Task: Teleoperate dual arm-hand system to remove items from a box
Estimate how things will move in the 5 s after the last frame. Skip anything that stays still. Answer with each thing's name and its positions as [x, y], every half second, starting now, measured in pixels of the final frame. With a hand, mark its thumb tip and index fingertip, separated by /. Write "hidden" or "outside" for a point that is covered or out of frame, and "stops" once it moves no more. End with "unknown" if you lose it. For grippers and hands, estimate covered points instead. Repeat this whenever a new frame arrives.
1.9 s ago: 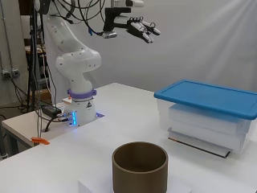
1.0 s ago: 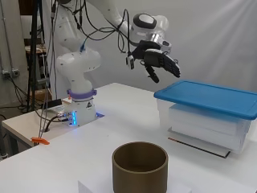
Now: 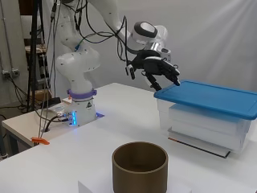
blue plastic lid: [213, 98] [217, 98] [219, 97] [218, 93] [218, 88] [220, 83] hidden hidden hidden hidden hidden
red and white snack packet: hidden hidden hidden [199, 104] [199, 104] [199, 104] [198, 103] [196, 102] [194, 102] stops
clear plastic storage box: [208, 118] [211, 117] [213, 117] [211, 119] [211, 119] [211, 119] [210, 118] [208, 117] [207, 116] stops
five-fingered robot hand: [160, 90]/[179, 82] [164, 88]/[181, 79] [165, 84]/[180, 76] [166, 79]/[182, 75] [166, 71]/[178, 69] [169, 63]/[180, 59] [174, 60]/[185, 55] [178, 60]/[191, 56] [183, 61]/[197, 56] [183, 71]/[200, 70] [184, 71]/[202, 73]

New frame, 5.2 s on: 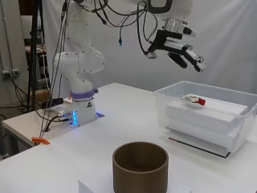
red and white snack packet: [194, 101] [194, 101] [191, 99] [189, 95] [177, 77] [156, 63] [137, 78] [117, 93] [130, 106] [127, 115] [139, 158]
five-fingered robot hand: [185, 67]/[204, 69] [183, 94]/[201, 102] [190, 88]/[209, 97] [185, 89]/[200, 97] [174, 72]/[185, 77] [153, 57]/[163, 62] [135, 72]/[141, 77] [116, 87]/[119, 92] [129, 102]/[134, 109] [126, 111]/[136, 121] [124, 122]/[136, 135]

